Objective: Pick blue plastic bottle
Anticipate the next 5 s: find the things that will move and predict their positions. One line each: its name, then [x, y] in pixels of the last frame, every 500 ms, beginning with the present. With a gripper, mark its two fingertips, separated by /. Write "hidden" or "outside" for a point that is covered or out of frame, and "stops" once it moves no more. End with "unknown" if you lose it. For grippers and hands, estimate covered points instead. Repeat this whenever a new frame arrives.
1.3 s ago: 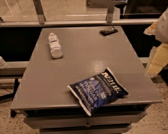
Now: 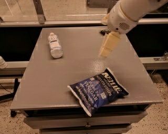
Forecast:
robot gripper: [101, 22]/[102, 57] [83, 15]/[85, 53] [74, 11]/[80, 51] [67, 11]/[80, 50] [55, 20]/[75, 55] [50, 27]/[71, 58] [43, 29]/[68, 56] [36, 29]/[65, 51] [31, 27]/[65, 44] [33, 32]/[68, 43] [36, 36]/[71, 44]

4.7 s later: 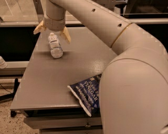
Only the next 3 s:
clear plastic water bottle: [55, 46] [55, 46] [55, 46] [54, 46] [52, 45] [49, 41] [47, 36]
robot gripper: [34, 33]/[70, 43] [36, 38]/[71, 44] [41, 41]/[68, 46] [46, 44]/[63, 48] [44, 45]/[59, 48] [41, 40]/[56, 45] [40, 32]/[54, 42]

